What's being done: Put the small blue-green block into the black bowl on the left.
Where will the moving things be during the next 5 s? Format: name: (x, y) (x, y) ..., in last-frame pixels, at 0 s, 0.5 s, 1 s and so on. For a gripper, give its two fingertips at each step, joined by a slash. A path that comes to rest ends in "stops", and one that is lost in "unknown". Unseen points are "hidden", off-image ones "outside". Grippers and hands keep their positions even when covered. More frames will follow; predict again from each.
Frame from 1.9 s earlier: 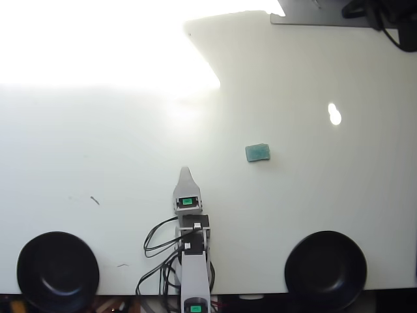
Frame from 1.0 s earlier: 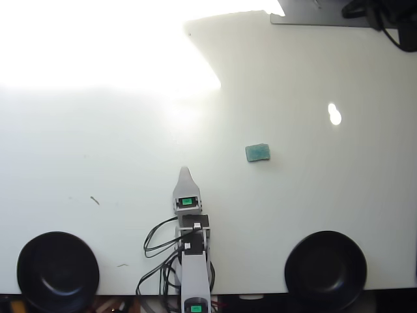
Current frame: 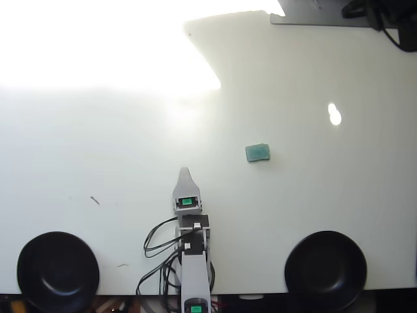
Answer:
small blue-green block: (257, 153) (257, 153) (257, 153) (257, 153) hidden hidden hidden (198, 142) (124, 176) (88, 225) (67, 264)
gripper: (187, 161)/(187, 184) (186, 152)/(186, 176) (217, 138)/(213, 165) (259, 136)/(250, 163) (270, 136)/(260, 163) (269, 132)/(261, 156) (262, 133)/(259, 145) (196, 127)/(199, 139) (110, 159)/(119, 165) (67, 228)/(78, 225) (49, 279)/(56, 268)

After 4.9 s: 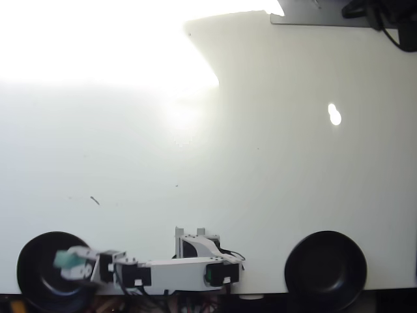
small blue-green block: (68, 260) (63, 280) (63, 286) (52, 276) stops
gripper: (52, 269)/(61, 259) (52, 292)/(56, 280) (51, 306)/(60, 277) (56, 226)/(79, 212) (138, 147)/(150, 161) (182, 147)/(185, 168) (190, 159)/(188, 183) stops

